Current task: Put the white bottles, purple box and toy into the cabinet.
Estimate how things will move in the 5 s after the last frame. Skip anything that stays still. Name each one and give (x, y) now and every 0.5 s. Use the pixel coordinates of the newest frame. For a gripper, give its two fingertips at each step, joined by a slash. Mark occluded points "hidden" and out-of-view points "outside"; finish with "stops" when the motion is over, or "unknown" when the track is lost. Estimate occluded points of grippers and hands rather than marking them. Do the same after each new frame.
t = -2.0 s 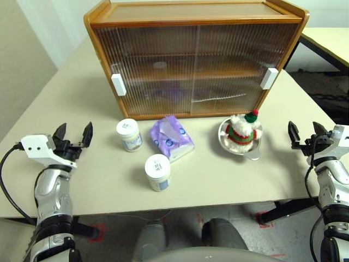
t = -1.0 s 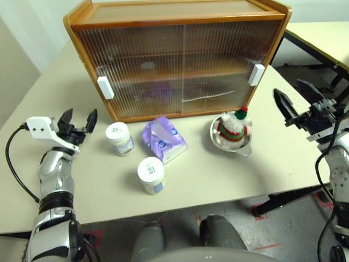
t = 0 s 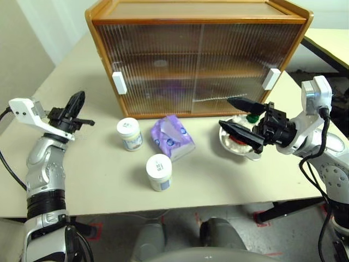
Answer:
ribbed glass sliding door: (154, 68) (159, 67) (167, 67) (188, 67) (192, 67) (198, 66) (210, 65) (217, 65) (219, 65) (231, 66) (233, 66)
white bottle with blue label: (130, 134) (133, 133) (131, 133) (128, 134) (126, 135) (125, 135) (122, 136) (120, 137) (121, 137) (130, 133) (131, 132)
white bottle with blue label: (159, 172) (161, 171) (160, 171) (158, 172) (156, 172) (155, 172) (153, 172) (152, 173) (152, 173) (160, 170) (160, 170)
purple tissue pack: (172, 138) (175, 137) (174, 137) (171, 138) (169, 138) (167, 138) (165, 138) (163, 138) (164, 138) (172, 136) (174, 136)
left gripper: (81, 91)/(84, 92) (115, 76)/(117, 77) (122, 75)/(124, 76) (142, 71)/(145, 73) (147, 71)/(149, 73) (155, 85)/(157, 87) (166, 83)/(168, 85) (164, 83)/(168, 86) (146, 82)/(155, 89) (119, 103)/(133, 117) (111, 122)/(126, 136)
right gripper: (219, 122)/(227, 99) (218, 121)/(226, 99) (218, 120)/(227, 99) (219, 118)/(228, 97) (219, 116)/(230, 96) (221, 114)/(233, 92) (223, 114)/(235, 93) (222, 114)/(234, 93) (217, 113)/(228, 92) (214, 112)/(222, 93) (213, 111)/(221, 91)

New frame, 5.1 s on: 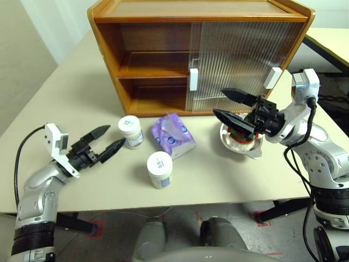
ribbed glass sliding door: (233, 65) (232, 65) (230, 65) (228, 64) (226, 64) (226, 64) (222, 64) (219, 63) (218, 63) (215, 63) (215, 63)
white bottle with blue label: (131, 132) (130, 132) (129, 132) (127, 133) (126, 129) (131, 107) (137, 97) (142, 98) (146, 94) stops
white bottle with blue label: (160, 170) (159, 170) (158, 170) (157, 171) (155, 171) (156, 171) (153, 172) (151, 172) stops
purple tissue pack: (173, 136) (172, 136) (171, 136) (170, 136) (168, 136) (169, 136) (166, 137) (164, 137) (163, 138) stops
left gripper: (110, 126)/(125, 139) (118, 130)/(133, 143) (121, 128)/(137, 140) (123, 126)/(140, 137) (123, 124)/(140, 134) (128, 104)/(145, 111) (133, 95)/(150, 100) (135, 95)/(153, 100) (139, 91)/(156, 95) (137, 89)/(155, 93) (136, 90)/(155, 94)
right gripper: (213, 110)/(221, 90) (213, 109)/(221, 89) (213, 109)/(222, 88) (214, 109)/(223, 88) (214, 109)/(223, 89) (213, 110)/(222, 90) (213, 110)/(222, 91) (213, 111)/(223, 92) (214, 111)/(224, 92) (214, 111)/(226, 91) (216, 109)/(228, 90)

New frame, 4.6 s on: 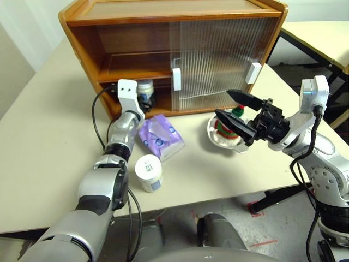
white bottle with blue label: (145, 92) (145, 93) (145, 94) (145, 95) (146, 95) (147, 95) (148, 95) (149, 95) (151, 95) (154, 94) (157, 94)
left gripper: (137, 89)/(154, 93) (136, 90)/(155, 94) (134, 91)/(157, 95) (133, 92)/(157, 96) (129, 96)/(150, 100) (128, 99)/(141, 103) (130, 99)/(139, 101) (132, 99)/(136, 100) (136, 97)/(139, 98) (141, 96)/(144, 96) (145, 94)/(148, 94)

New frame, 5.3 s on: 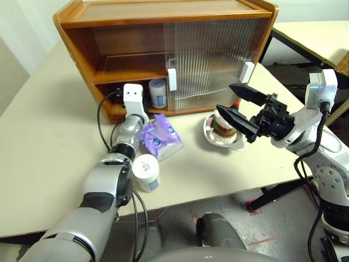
ribbed glass sliding door: (209, 63) (210, 63) (210, 63) (216, 64) (218, 64) (219, 63) (217, 63) stops
white bottle with blue label: (158, 93) (159, 93) (159, 93) (164, 93) (165, 93) (165, 92) (164, 93) stops
white bottle with blue label: (146, 172) (147, 172) (147, 172) (150, 170) (151, 171) (150, 171) (149, 172) (148, 171) (146, 165) (135, 136) (125, 110)
left gripper: (145, 92)/(148, 93) (139, 87)/(142, 87) (135, 90)/(142, 90) (119, 97)/(136, 107) (126, 121)/(137, 139) (135, 143)/(139, 168) (142, 160)/(143, 191) (147, 161)/(150, 188) (146, 157)/(152, 181) (133, 131)/(145, 147) (122, 108)/(139, 115)
right gripper: (216, 106)/(229, 86) (214, 104)/(227, 84) (213, 105)/(224, 86) (208, 105)/(218, 86) stops

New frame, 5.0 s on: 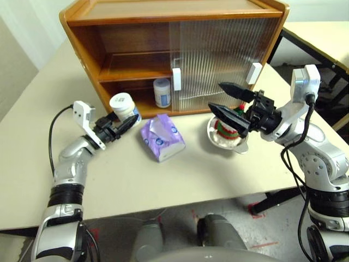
white bottle with blue label: (125, 110) (130, 105) (134, 100) (135, 96) (134, 95) (134, 95) (134, 95) (134, 96) (142, 96) stops
left gripper: (122, 108)/(139, 115) (125, 104)/(143, 107) (127, 99)/(145, 102) (128, 94)/(145, 98) (126, 93)/(144, 96) (123, 92)/(147, 96) (122, 91)/(147, 94) (120, 92)/(143, 94) (127, 90)/(145, 98) (136, 102)/(151, 113) (139, 112)/(149, 122)

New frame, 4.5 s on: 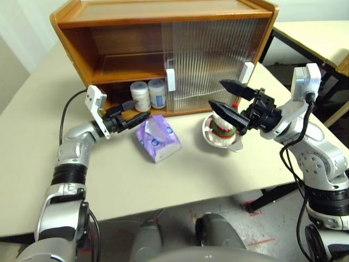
purple tissue pack: (158, 138) (158, 138) (157, 137) (156, 136) (151, 111) (134, 63) (130, 53) (125, 50) (127, 51) (131, 52) (132, 52)
left gripper: (136, 102)/(151, 113) (139, 112)/(149, 122) (141, 122)/(147, 131) (142, 132)/(144, 135) (134, 109)/(136, 111) (117, 69)/(120, 71) (115, 61)/(118, 62) (110, 56)/(117, 57) (109, 53)/(129, 54) (105, 53)/(130, 53) (117, 59)/(135, 60)

